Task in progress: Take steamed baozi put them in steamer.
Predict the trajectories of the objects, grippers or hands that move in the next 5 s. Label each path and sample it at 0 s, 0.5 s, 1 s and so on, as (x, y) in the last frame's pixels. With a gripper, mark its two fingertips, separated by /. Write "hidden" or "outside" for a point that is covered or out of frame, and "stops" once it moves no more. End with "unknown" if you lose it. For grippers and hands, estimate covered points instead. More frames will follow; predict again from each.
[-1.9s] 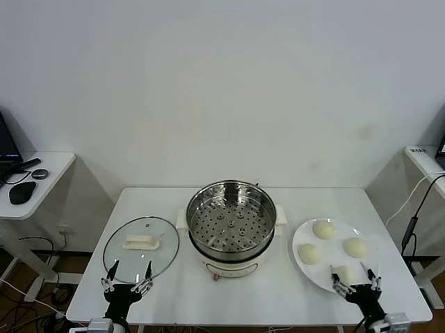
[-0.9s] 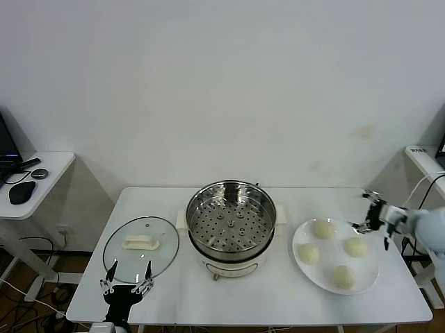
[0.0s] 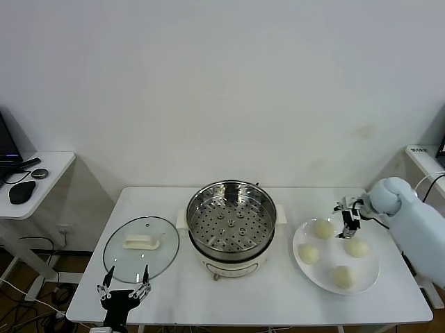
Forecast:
white baozi: (323, 229) (323, 229) (323, 229) (323, 227) (311, 206) (263, 169) (230, 183) (229, 191) (225, 199) stops
robot's right gripper: (331, 214)/(334, 236) (325, 220)/(329, 242) (323, 221)/(326, 242) (323, 222)/(325, 235) (315, 203)/(316, 216) (255, 163)/(261, 176) (226, 179)/(238, 187) (223, 189)/(237, 194) (219, 197)/(234, 201) (216, 194)/(239, 202) (232, 164)/(251, 184)

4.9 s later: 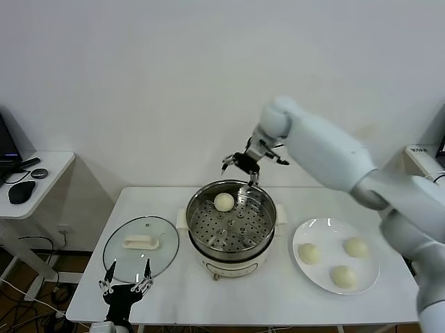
white baozi: (309, 253) (309, 253) (309, 253) (309, 253) (309, 253) (309, 253) (309, 253) (313, 247) (311, 214) (266, 194) (221, 207)
robot's left gripper: (115, 263)/(147, 260) (118, 259)/(150, 257) (119, 261)/(151, 260) (120, 264)/(152, 262) (119, 265)/(151, 263) (117, 266)/(149, 264) (117, 266)/(149, 264) (118, 266)/(150, 264) (122, 259)/(154, 258) (125, 255)/(156, 254) (121, 250)/(154, 248)
robot's right gripper: (224, 172)/(245, 189) (291, 163)/(300, 187) (322, 210)/(326, 234) (318, 234)/(322, 259) (308, 239)/(313, 263) (305, 241)/(310, 264) (306, 243)/(311, 266) (309, 241)/(312, 259) (312, 207)/(316, 226) (263, 183)/(268, 203) (217, 201)/(222, 220)

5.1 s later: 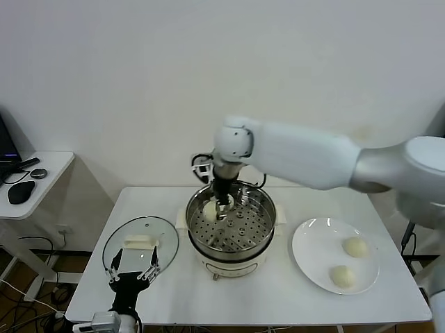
white baozi: (213, 211) (204, 223) stops
white baozi: (343, 276) (343, 276) (343, 276) (343, 276) (343, 276) (343, 276) (343, 276) (343, 276) (343, 269) (326, 235) (276, 186)
robot's left gripper: (121, 250)/(154, 248) (121, 247)/(154, 245) (122, 248)/(155, 245) (125, 249)/(157, 246) (126, 252)/(157, 249) (125, 257)/(156, 253) (125, 258)/(156, 255) (126, 259)/(157, 256) (128, 260)/(158, 256) (128, 255)/(159, 251) (122, 252)/(154, 248)
robot's right gripper: (212, 205)/(217, 223) (203, 215)/(206, 234) (207, 208)/(211, 231) (256, 175)/(259, 200) (323, 219)/(329, 244) (339, 252)/(348, 278) (342, 262)/(352, 287) (340, 264)/(349, 289) (342, 266)/(347, 281) (330, 234)/(333, 246) (273, 177)/(278, 190)

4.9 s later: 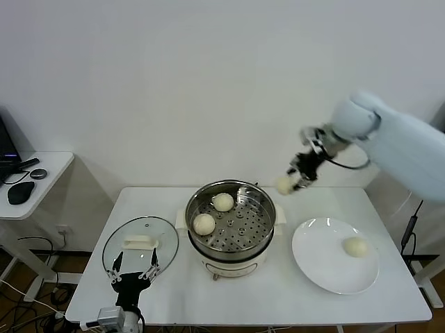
white baozi: (286, 184) (236, 196) (234, 222) (232, 239) stops
robot's left gripper: (123, 252)/(155, 249) (120, 250)/(152, 246) (119, 250)/(151, 245) (118, 249)/(151, 245) (120, 250)/(152, 245) (123, 250)/(155, 247) (120, 254)/(152, 251) (117, 259)/(149, 255) (114, 263)/(146, 259) stops
robot's right gripper: (287, 182)/(291, 194) (232, 191)/(243, 201) (223, 223)/(237, 227) (226, 240)/(240, 241) (217, 229)/(243, 238) (254, 184)/(266, 209) (309, 195)/(313, 219) (341, 217)/(345, 240) (348, 228)/(354, 251) (350, 235)/(356, 257) (351, 237)/(356, 258)

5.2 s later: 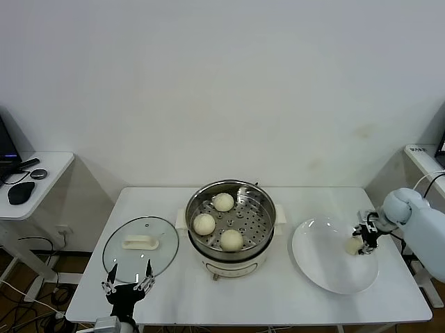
white baozi: (355, 246) (333, 222) (283, 187) (253, 196) (250, 211) (252, 213) stops
robot's left gripper: (116, 264)/(148, 260) (118, 261)/(150, 257) (120, 253)/(153, 250) (118, 248)/(151, 244) (118, 246)/(150, 243) (118, 246)/(151, 242) (117, 244)/(150, 240) (121, 240)/(153, 236) (108, 228)/(141, 232) (127, 230)/(138, 247) (128, 229)/(129, 245)
robot's right gripper: (351, 238)/(355, 255) (340, 217)/(343, 232) (284, 183)/(288, 198) (252, 191)/(255, 206) (249, 204)/(251, 219) (253, 204)/(255, 225) (244, 174)/(242, 198) (270, 109)/(250, 128) (339, 140)/(313, 140) (372, 185)/(346, 178) (382, 200)/(356, 191)

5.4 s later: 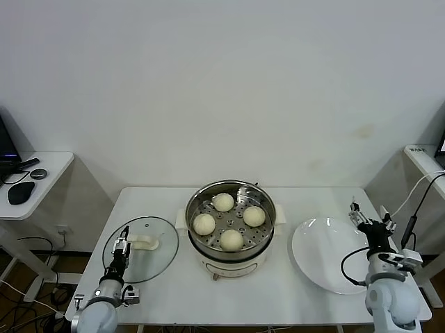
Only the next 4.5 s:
glass lid with cream handle: (141, 250) (141, 250) (140, 249) (140, 248) (132, 246) (131, 239) (129, 231) (149, 220) (198, 205) (234, 204)
robot's left gripper: (128, 227)/(130, 244) (130, 221)/(133, 238) (130, 216)/(133, 232) (136, 218)/(138, 227) (131, 223)/(132, 224) (108, 217)/(109, 219) (104, 211)/(105, 213) (119, 196)/(121, 198) (175, 179)/(177, 181) (221, 173)/(221, 175)
robot's right gripper: (386, 205)/(359, 195) (395, 212)/(369, 201) (398, 218)/(370, 207) (396, 220)/(369, 209) (390, 219)/(363, 209) (383, 220)/(357, 210) (381, 228)/(355, 218) (385, 236)/(358, 226) (390, 246)/(362, 234) (388, 250)/(360, 239)

